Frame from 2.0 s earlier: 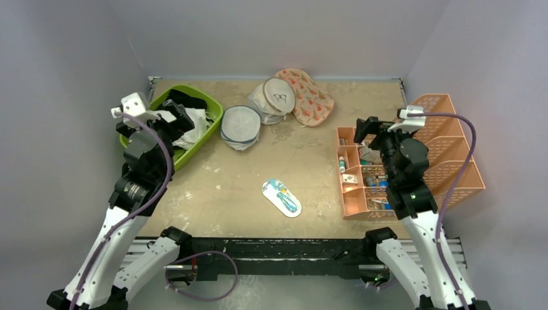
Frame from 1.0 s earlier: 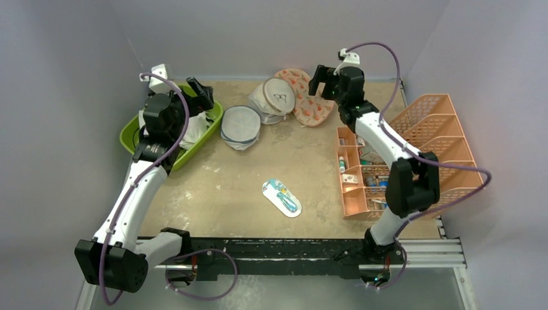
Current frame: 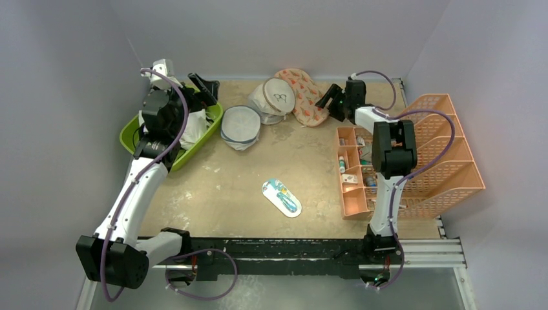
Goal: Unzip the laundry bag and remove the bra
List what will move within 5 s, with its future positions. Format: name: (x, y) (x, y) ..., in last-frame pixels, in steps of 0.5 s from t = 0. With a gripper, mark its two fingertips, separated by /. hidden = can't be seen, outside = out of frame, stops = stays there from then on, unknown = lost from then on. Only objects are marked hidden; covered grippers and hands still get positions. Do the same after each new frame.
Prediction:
peach patterned laundry bag: (304, 97) (301, 97) (307, 100) (316, 112) (332, 106) (299, 124) (267, 169) (254, 185) (249, 188) (246, 187) (246, 180)
blue and white blister pack: (282, 198) (282, 198) (282, 198) (282, 198) (282, 198) (282, 198) (282, 198) (282, 198) (282, 198) (283, 195) (300, 172)
robot's left gripper: (194, 88)/(218, 82) (196, 87)/(220, 82) (195, 88)/(219, 82) (198, 88)/(221, 82) (226, 98)/(250, 97) (266, 131)/(287, 151) (255, 162)/(268, 189) (243, 156)/(261, 178) (238, 147)/(261, 164) stops
robot's right gripper: (317, 105)/(329, 113) (316, 104)/(322, 109) (319, 111)/(320, 111) (331, 120)/(332, 120) (350, 119)/(351, 119) (323, 131)/(323, 131) (292, 162)/(292, 162) (269, 176)/(277, 173) (279, 187)/(292, 179) (269, 220)/(282, 211) (276, 179)/(294, 177)

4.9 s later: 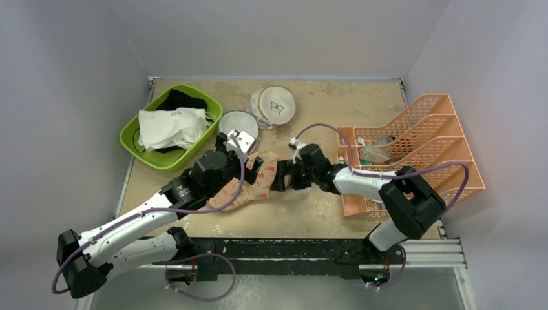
peach patterned laundry bag: (246, 181) (246, 179) (245, 179) (245, 179) (245, 179) (245, 177) (235, 170) stops
blue and white blister pack: (296, 176) (310, 162) (316, 156) stops
robot's left gripper: (239, 145)/(262, 161) (243, 149)/(265, 166) (263, 174)/(274, 189) (270, 181)/(279, 193) (272, 185)/(280, 197) (272, 183)/(273, 184) (256, 161)/(258, 162) (259, 162)/(260, 164) (263, 168)/(264, 170) stops
robot's right gripper: (272, 187)/(290, 184) (292, 151)/(311, 150) (303, 153)/(322, 148) (306, 147)/(326, 140) (315, 144)/(337, 140) (314, 146)/(336, 142) (293, 155)/(307, 146) (272, 171)/(275, 162) (270, 168)/(272, 164) (268, 171)/(268, 171) (271, 165)/(271, 165)

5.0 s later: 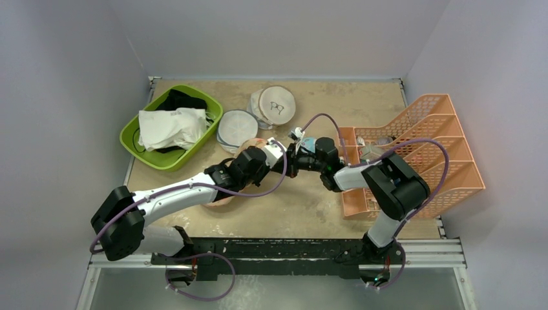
peach patterned laundry bag: (237, 173) (240, 173) (246, 174) (249, 180) (251, 180) (257, 178) (266, 173) (269, 169) (267, 172) (267, 175) (268, 177)
robot's left gripper: (263, 168)/(264, 169) (266, 167)/(267, 169) (265, 161)/(279, 171) (276, 168)/(288, 174) (277, 174)/(279, 176) (278, 175)/(279, 175) (286, 170)/(288, 171) (268, 171)/(286, 184) (281, 176)/(291, 184) (284, 186)/(292, 192) (288, 200)/(291, 203)
robot's right gripper: (270, 167)/(270, 167) (282, 157)/(282, 157) (284, 159)/(284, 159) (278, 166)/(278, 166) (281, 172)/(281, 172) (297, 170)/(297, 170) (306, 165)/(306, 165) (297, 175)/(297, 175) (288, 185)/(288, 185) (292, 195)/(292, 195) (295, 205)/(295, 205)

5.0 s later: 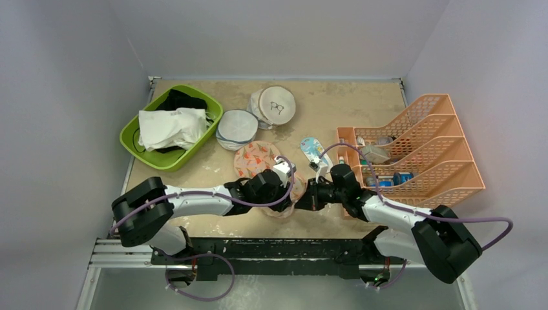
peach patterned laundry bag: (268, 177) (269, 178) (268, 178) (268, 179) (267, 178) (269, 176) (288, 168) (278, 168) (274, 169) stops
robot's left gripper: (288, 201)/(291, 203) (283, 205)/(284, 205) (277, 201)/(284, 204) (287, 192)/(297, 198) (286, 197)/(288, 198) (283, 199)/(284, 199) (278, 193)/(279, 194) (254, 192)/(272, 199) (275, 188)/(284, 193) (278, 190)/(279, 191) (268, 188)/(268, 189)
robot's right gripper: (295, 205)/(295, 205) (300, 202)/(300, 202) (299, 190)/(299, 190) (295, 195)/(295, 195) (296, 195)/(296, 195) (299, 192)/(299, 192) (297, 200)/(297, 200) (286, 194)/(286, 194) (286, 194)/(286, 194) (286, 192)/(286, 192) (288, 185)/(288, 185)

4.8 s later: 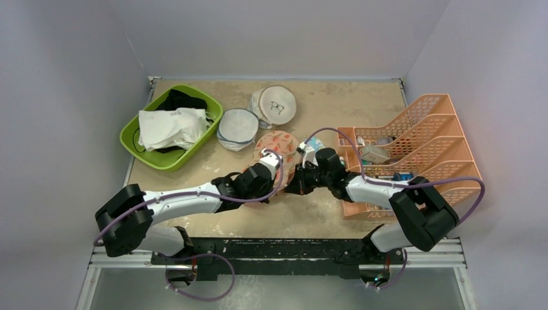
peach patterned laundry bag: (271, 169) (276, 165) (273, 168) (270, 171) (268, 173) (264, 174) (260, 174) (259, 176) (259, 179) stops
robot's left gripper: (271, 190)/(272, 190) (264, 188)/(265, 188) (262, 185)/(276, 192) (272, 180)/(281, 185) (278, 182)/(281, 184) (270, 186)/(271, 186) (254, 186)/(255, 186) (265, 177)/(274, 181) (274, 178)/(282, 182) (271, 178)/(285, 186) (272, 180)/(284, 188)

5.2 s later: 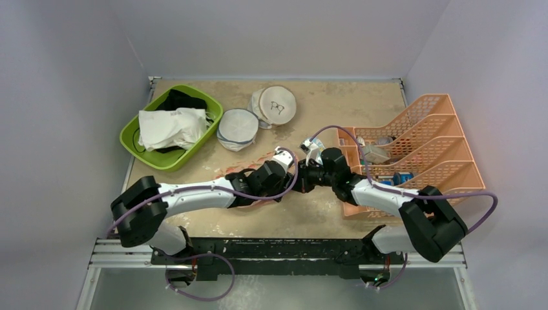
robot's left gripper: (273, 183)/(284, 189) (274, 183)/(276, 184) (264, 184)/(266, 185) (261, 179)/(277, 189) (277, 176)/(291, 184) (278, 183)/(287, 188) (274, 182)/(275, 182) (264, 179)/(265, 179) (260, 174)/(261, 175) (257, 174)/(258, 174) (255, 172)/(256, 173)
robot's right gripper: (285, 186)/(285, 186) (285, 186)/(285, 186) (296, 177)/(296, 177) (292, 182)/(292, 182) (289, 185)/(289, 185) (289, 185)/(289, 185) (289, 185)/(289, 185) (289, 183)/(289, 183) (288, 183)/(288, 183) (284, 178)/(284, 178) (281, 175)/(281, 175)

